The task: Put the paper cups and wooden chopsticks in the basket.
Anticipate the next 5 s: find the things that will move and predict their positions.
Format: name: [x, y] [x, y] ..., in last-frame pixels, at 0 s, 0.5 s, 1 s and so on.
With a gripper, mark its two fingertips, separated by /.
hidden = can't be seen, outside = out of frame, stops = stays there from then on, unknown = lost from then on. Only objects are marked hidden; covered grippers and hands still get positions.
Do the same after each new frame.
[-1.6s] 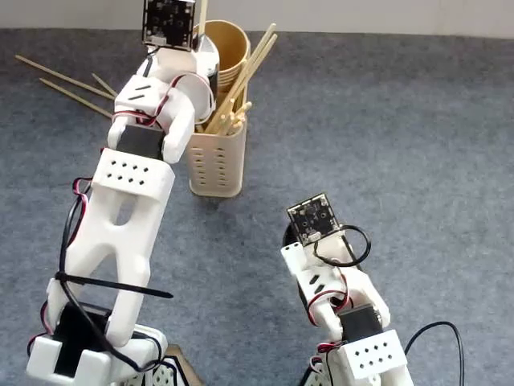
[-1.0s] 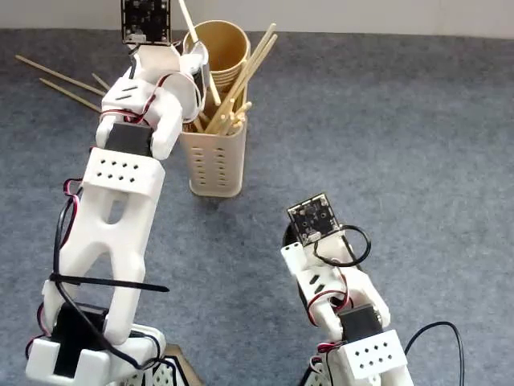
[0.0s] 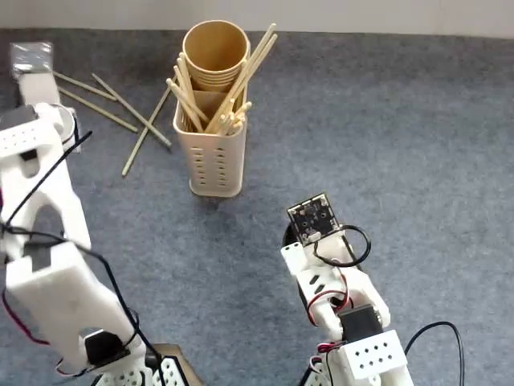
wooden chopstick: [132, 109] hidden hidden hidden [94, 141] hidden [146, 55] [214, 66] [216, 53] [234, 85] [239, 93]
wooden chopstick: [149, 128] [149, 128] [148, 129] [121, 136] [95, 143] hidden [152, 55] [216, 66] [219, 53] [231, 82] [234, 90]
wooden chopstick: [88, 105] [87, 105] [86, 105] [74, 111] [63, 117] hidden [63, 117] stops
left gripper: [53, 138]/[71, 138] [86, 138]/[105, 140] [120, 137]/[140, 141] [112, 143]/[126, 146] [100, 96]/[108, 97] [111, 38]/[128, 36] [139, 69]/[162, 68] [207, 71]/[220, 73] [209, 65]/[222, 67] [128, 39]/[161, 38] [55, 71]/[81, 65]
right gripper: [292, 229]/[300, 226] [289, 230]/[297, 227] [286, 231]/[294, 227] [285, 231]/[293, 228] [285, 232]/[293, 228] [285, 232]/[293, 228] [285, 232]/[293, 228] [285, 232]/[293, 228] [285, 232]/[293, 228] [285, 232]/[293, 228] [281, 234]/[289, 231]

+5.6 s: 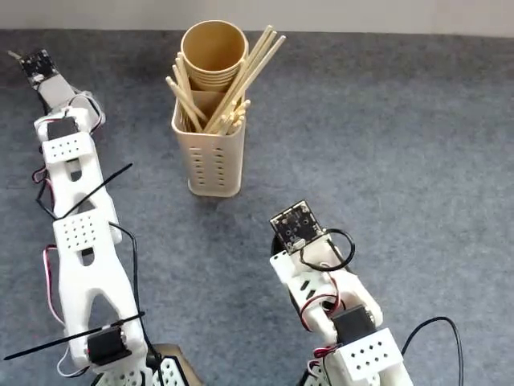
wooden chopstick: [56, 79] [51, 83] [49, 84] [48, 84] [34, 94] [10, 136] hidden hidden hidden hidden hidden
wooden chopstick: hidden [29, 145] hidden [30, 146] [30, 146] [13, 169] hidden hidden hidden hidden hidden
left gripper: [63, 114]/[84, 105] [38, 138]/[51, 132] [33, 124]/[48, 116] [63, 107]/[78, 101] [48, 117]/[58, 113] outside outside [0, 149]/[10, 142] outside [13, 152]/[20, 148] [46, 152]/[55, 151]

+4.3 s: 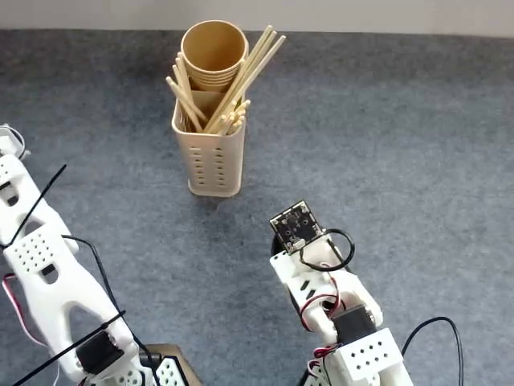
wooden chopstick: hidden hidden [1, 183] hidden [1, 183] [1, 181] [2, 179] hidden [72, 175] stops
left gripper: [0, 151]/[6, 146] [33, 152]/[41, 150] [66, 153]/[76, 153] [18, 214]/[42, 214] [0, 216]/[21, 209] [0, 196]/[18, 191] [11, 195]/[29, 187] [34, 189]/[43, 185] [43, 195]/[57, 194] [50, 188]/[67, 187] [60, 185]/[82, 185]

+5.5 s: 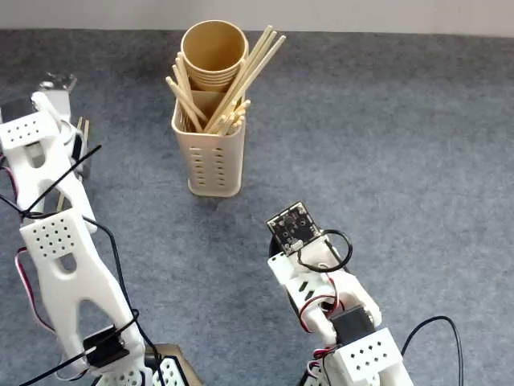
wooden chopstick: [80, 182] [92, 180] [98, 182] [110, 180] [108, 179] [103, 177] [106, 177] [110, 177] [104, 176] [100, 173] [97, 94]
wooden chopstick: [67, 175] [67, 175] [73, 173] [82, 170] [84, 170] [82, 170] [82, 170] [82, 170] [95, 170] [97, 168] [94, 91]
left gripper: [63, 179]/[87, 179] [58, 188]/[85, 187] [64, 184]/[95, 184] [77, 178]/[109, 180] [80, 171]/[115, 173] [71, 171]/[101, 173] [74, 175]/[114, 179] [77, 178]/[127, 184] [91, 180]/[113, 184] [92, 178]/[104, 180] [89, 90]/[102, 90]

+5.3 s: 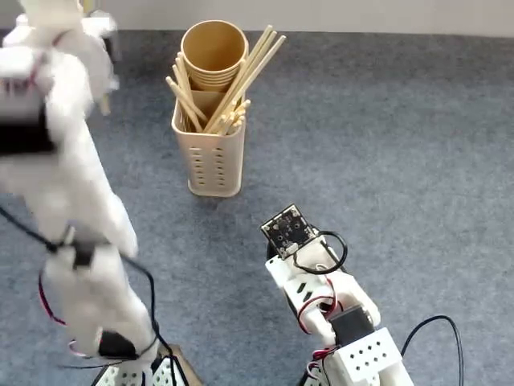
wooden chopstick: hidden hidden hidden hidden hidden hidden hidden hidden hidden [121, 90] [116, 120]
wooden chopstick: [95, 36] [159, 56] [187, 36] [193, 39] [197, 52] [201, 65] [203, 68] [205, 68] [216, 70] [234, 84] [239, 91]
wooden chopstick: [92, 34] [155, 56] [182, 36] [194, 57] [205, 92] [215, 128] [218, 135] stops
stack of brown paper cups: [214, 57] [214, 57] [214, 57] [214, 57] [214, 57] [214, 57] [216, 57] [218, 57] [225, 58] stops
left gripper: [87, 24]/[101, 23] [148, 82]/[167, 86] [177, 47]/[194, 51] [138, 27]/[159, 28] [84, 20]/[109, 17] [31, 13]/[60, 6] [105, 84]/[128, 78] [163, 111]/[183, 110] [175, 113]/[190, 113] [142, 118]/[152, 118] [96, 157]/[109, 159]

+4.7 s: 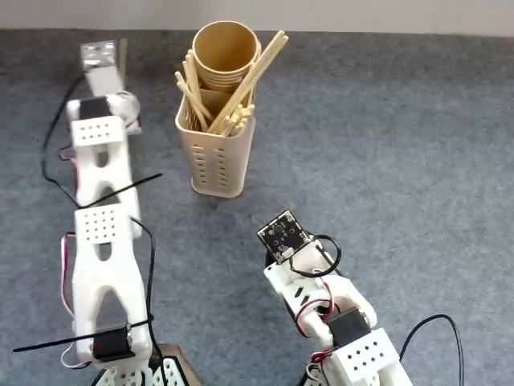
wooden chopstick: [121, 90] [113, 140] [108, 161] [108, 162] hidden hidden hidden hidden [163, 75] [194, 61] [228, 68]
left gripper: [115, 122]/[124, 122] [83, 181]/[99, 184] [58, 199]/[76, 203] [74, 179]/[95, 184] [116, 138]/[136, 143] [159, 86]/[174, 90] [202, 34]/[212, 36] [170, 77]/[183, 80] [153, 103]/[168, 105] [185, 67]/[201, 69] [205, 35]/[227, 36]

